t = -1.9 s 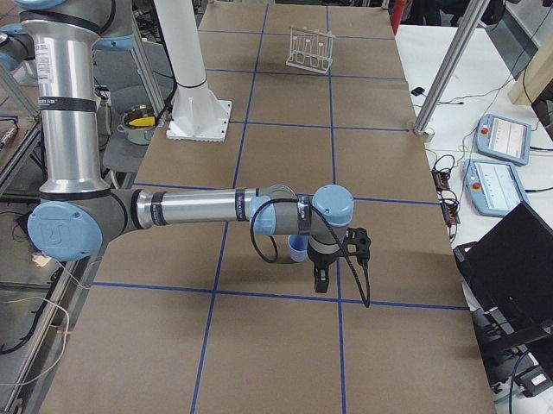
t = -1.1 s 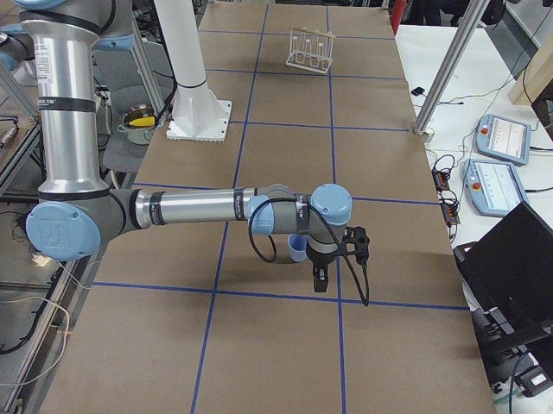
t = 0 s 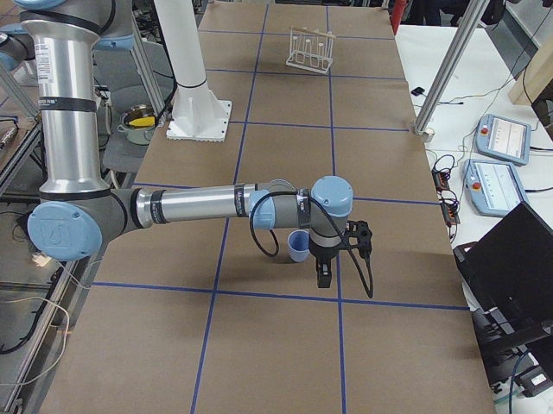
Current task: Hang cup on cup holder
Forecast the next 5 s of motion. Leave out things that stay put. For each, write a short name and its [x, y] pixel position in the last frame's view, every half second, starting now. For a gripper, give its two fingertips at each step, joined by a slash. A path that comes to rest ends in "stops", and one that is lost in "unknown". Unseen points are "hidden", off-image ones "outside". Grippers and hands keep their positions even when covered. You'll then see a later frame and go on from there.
light blue cup: [300, 246] [300, 246] [300, 246] [300, 246] [300, 246] [300, 246] [300, 246] [300, 246] [300, 246] [302, 234] [307, 209]
robot's right gripper: [320, 254]/[322, 284] [334, 241]/[339, 270] [329, 224]/[335, 252] [308, 226]/[313, 252] [299, 231]/[304, 257] [297, 236]/[302, 261] [297, 241]/[301, 266] [296, 243]/[300, 267] [298, 248]/[301, 261] [304, 247]/[304, 248] [312, 210]/[312, 211]

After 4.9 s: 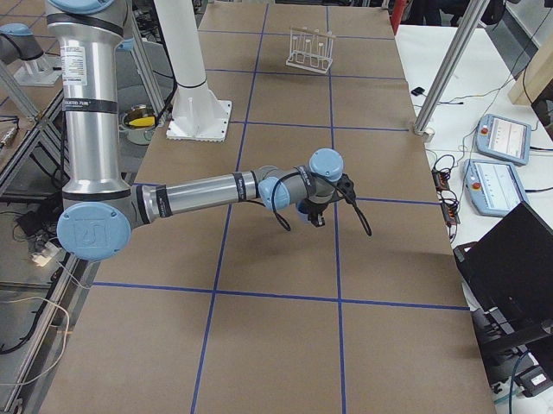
light blue cup: [307, 209] hidden hidden hidden [298, 80] [296, 69] [293, 51] [289, 44] [285, 42] [281, 41] [276, 40]
robot's left gripper: outside outside outside [340, 11]/[342, 5] [331, 36]/[336, 22] [309, 58]/[318, 41] [298, 53]/[308, 33] [290, 50]/[301, 28] [282, 49]/[293, 28] [278, 47]/[288, 26] [278, 47]/[288, 25]
robot's right gripper: [311, 215]/[311, 216] [321, 178]/[322, 179] [316, 157]/[316, 158] [304, 135]/[304, 136] [296, 105]/[296, 106] [297, 78]/[297, 79] [293, 61]/[292, 62] [289, 55]/[289, 57] [285, 55]/[285, 56] [276, 54]/[276, 55] [271, 52]/[271, 53]

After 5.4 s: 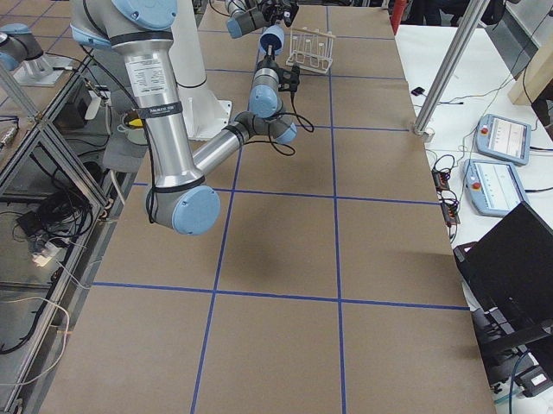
light blue cup: [272, 40] [272, 40] [272, 40] [272, 38] [272, 36] [272, 33] [285, 32] [310, 34] [327, 31] [340, 28] [341, 20]
robot's left gripper: [277, 47]/[288, 26] [277, 47]/[287, 26] [276, 47]/[287, 26] [275, 47]/[285, 27] [268, 44]/[275, 28] [264, 42]/[272, 26] [281, 35]/[288, 18] [306, 37]/[313, 23] [325, 34]/[331, 25] [339, 26]/[345, 21] [342, 16]/[346, 15]
robot's right gripper: [271, 52]/[271, 53] [271, 51]/[271, 53] [272, 51]/[272, 52] [272, 51]/[272, 53] [275, 47]/[274, 55] [276, 43]/[274, 66] [282, 61]/[280, 86] [313, 92]/[313, 118] [344, 153]/[353, 178] [356, 218]/[372, 243] [345, 263]/[356, 291]

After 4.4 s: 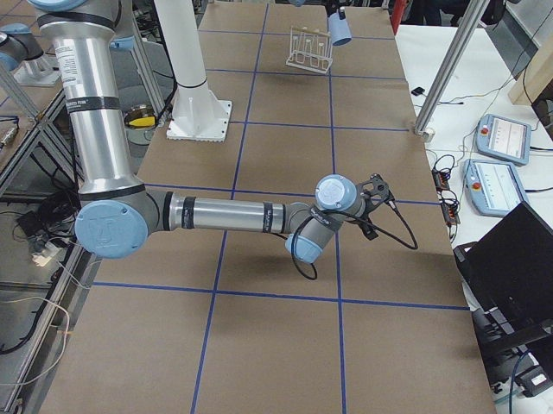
light blue cup: [340, 29] [340, 22] [341, 15] [335, 19] [329, 24] [323, 28] [322, 31] [322, 34] [321, 39] [321, 45] [320, 52]
robot's left gripper: [337, 28]/[342, 22] [342, 18]/[347, 16] [340, 9]/[343, 10] [336, 8]/[338, 12] [330, 12]/[331, 18] [326, 19]/[326, 27] [324, 24]/[324, 32] [324, 26]/[324, 34] [323, 31]/[323, 39] stops
robot's right gripper: [356, 205]/[371, 230] [347, 257]/[361, 285] [330, 267]/[335, 297] [314, 258]/[315, 288] [315, 255]/[316, 285] stops

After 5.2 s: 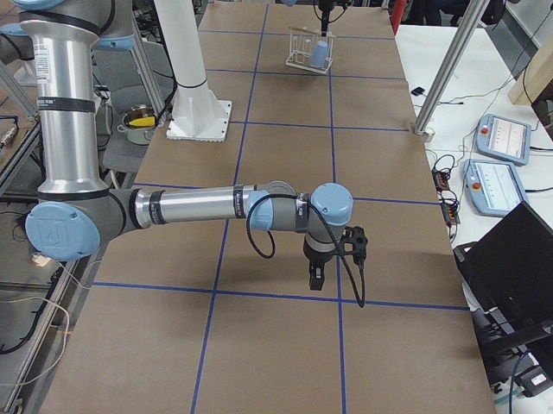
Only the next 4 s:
robot's left gripper: [326, 26]/[324, 37] [332, 3]/[330, 14] outside/[320, 3] outside outside outside stops
robot's right gripper: [313, 254]/[313, 284] [313, 253]/[314, 283] [313, 254]/[313, 285] [313, 256]/[313, 286] [311, 260]/[310, 291] [308, 264]/[306, 295] stops

